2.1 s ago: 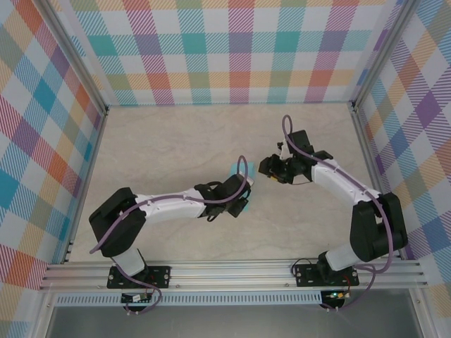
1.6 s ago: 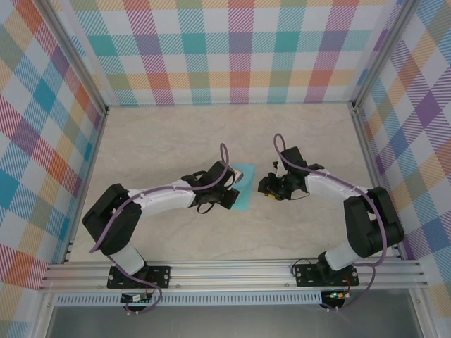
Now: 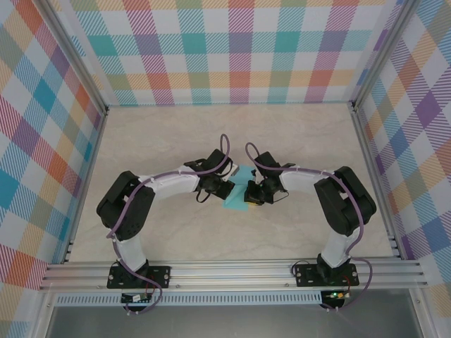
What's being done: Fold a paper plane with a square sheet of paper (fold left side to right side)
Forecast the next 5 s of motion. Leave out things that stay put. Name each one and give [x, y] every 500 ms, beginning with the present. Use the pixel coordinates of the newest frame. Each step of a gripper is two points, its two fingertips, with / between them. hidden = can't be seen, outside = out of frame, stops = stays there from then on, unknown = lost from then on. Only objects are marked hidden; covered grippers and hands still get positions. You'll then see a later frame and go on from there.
robot's left gripper: [227, 190]/[227, 190] [228, 189]/[228, 189] [228, 189]/[228, 189] [228, 190]/[228, 190] [228, 190]/[228, 190] [228, 190]/[228, 190] [228, 190]/[228, 190] [228, 190]/[228, 190] [228, 190]/[228, 190] [224, 182]/[230, 185] [229, 196]/[234, 198]
robot's right gripper: [246, 202]/[247, 202] [246, 202]/[247, 202] [246, 202]/[247, 202] [246, 202]/[247, 202] [245, 201]/[247, 202] [241, 186]/[242, 186] [236, 186]/[237, 187] [237, 188]/[238, 188] stops

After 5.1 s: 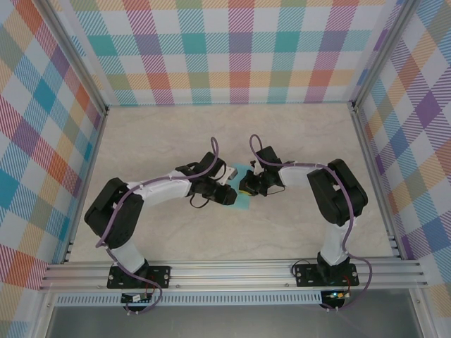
robot's left gripper: [229, 198]/[234, 199] [227, 203]/[231, 204] [226, 205]/[229, 206] [218, 207]/[221, 207] [227, 201]/[229, 202] [224, 205]/[226, 205] [225, 201]/[227, 201] [224, 203]/[224, 203] stops
robot's right gripper: [240, 190]/[241, 190] [240, 190]/[241, 191] [240, 190]/[241, 191] [240, 190]/[241, 191] [240, 190]/[241, 190] [240, 190]/[241, 191] [240, 190]/[240, 191] [239, 191]/[240, 191] [237, 189]/[237, 190] [230, 198]/[231, 198] [232, 196]/[233, 197]

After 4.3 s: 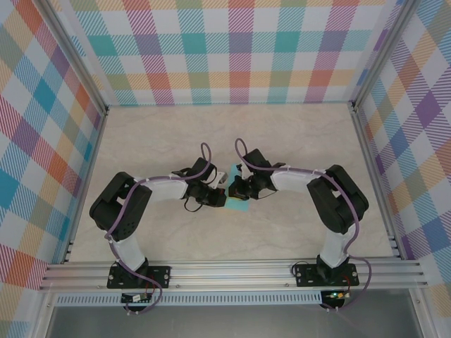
robot's left gripper: [224, 202]/[224, 202] [224, 202]/[224, 202] [223, 202]/[223, 202] [223, 202]/[223, 202] [223, 200]/[223, 200] [223, 200]/[223, 200] [222, 200]/[224, 201] [231, 196]/[232, 197] stops
robot's right gripper: [229, 196]/[230, 196] [230, 196]/[231, 197] [233, 197]/[234, 197] [237, 195]/[238, 195] [243, 192]/[244, 192] [249, 190]/[250, 190] [250, 189]/[251, 190] [250, 189]/[251, 190] [251, 189]/[253, 189] [242, 194]/[243, 194] [238, 193]/[239, 194]

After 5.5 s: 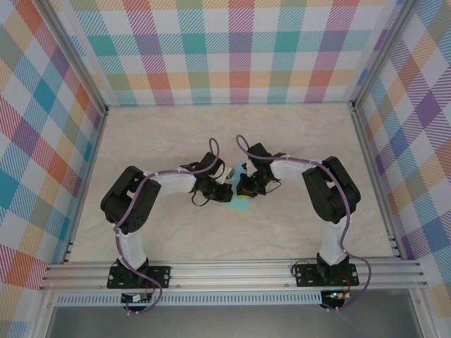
robot's left gripper: [231, 199]/[231, 199] [231, 199]/[231, 199] [232, 198]/[232, 198] [233, 198]/[233, 198] [239, 197]/[239, 197] [238, 199]/[238, 199] [232, 201]/[232, 201] [223, 202]/[223, 202] [214, 201]/[218, 201] [223, 188]/[230, 188] [231, 186]/[231, 186]
robot's right gripper: [238, 196]/[239, 196] [242, 194]/[243, 195] [249, 192]/[250, 192] [250, 192]/[251, 192] [251, 192]/[252, 192] [251, 192]/[252, 192] [251, 192]/[252, 192] [249, 193]/[250, 194] [248, 190]/[251, 192] [251, 182]/[263, 185] [249, 189]/[260, 194]

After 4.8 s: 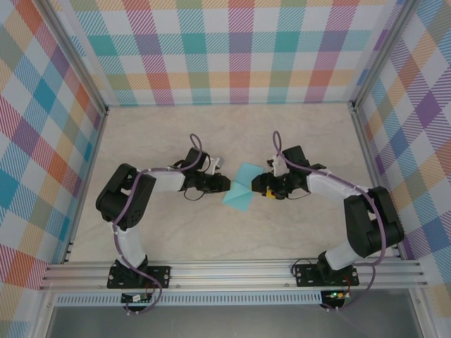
light blue folded paper: [243, 187] [243, 187] [242, 187] [242, 187] [246, 158] [240, 135] [233, 146] [237, 149] [231, 165] [225, 182] [222, 196]
robot's left gripper: [227, 188]/[231, 187] [230, 187]/[230, 187] [228, 187]/[228, 187] [220, 184]/[227, 183] [203, 173]/[219, 171] [213, 154]/[220, 156] [228, 159]/[229, 163] [229, 164]/[229, 164] [222, 183]/[222, 183] [212, 188]/[212, 188] [224, 204]/[224, 205]
robot's right gripper: [251, 189]/[262, 194] [247, 189]/[257, 196] [241, 187]/[249, 194] [241, 188]/[243, 190] [245, 169]/[245, 169] [245, 148]/[245, 148] [239, 158]/[238, 157] [242, 164]/[242, 160] [281, 168]/[309, 166] [315, 174]/[347, 179] [322, 179]/[354, 184]

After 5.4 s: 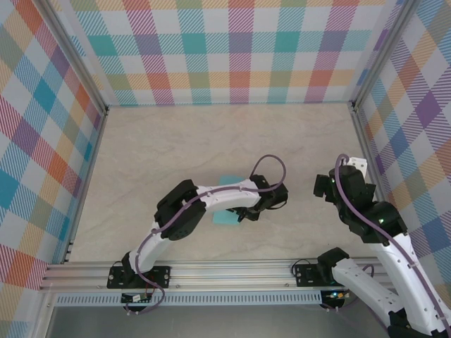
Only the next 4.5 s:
robot's left gripper: [231, 206]/[243, 212] [213, 184]/[233, 180] [220, 192]/[231, 187] [224, 193]/[226, 192] [221, 192]/[222, 192] [221, 193]/[221, 193] [221, 193]/[221, 193] [218, 195]/[220, 194] [205, 195]/[214, 192] [229, 187]/[231, 186]
robot's right gripper: [324, 178]/[357, 184] [288, 175]/[315, 177] [255, 188]/[276, 186] [242, 218]/[261, 203] [225, 241]/[234, 217] [217, 231]/[221, 214] [215, 225]/[217, 217] [220, 225]/[220, 225] [225, 225]/[225, 225] [226, 224]/[226, 224]

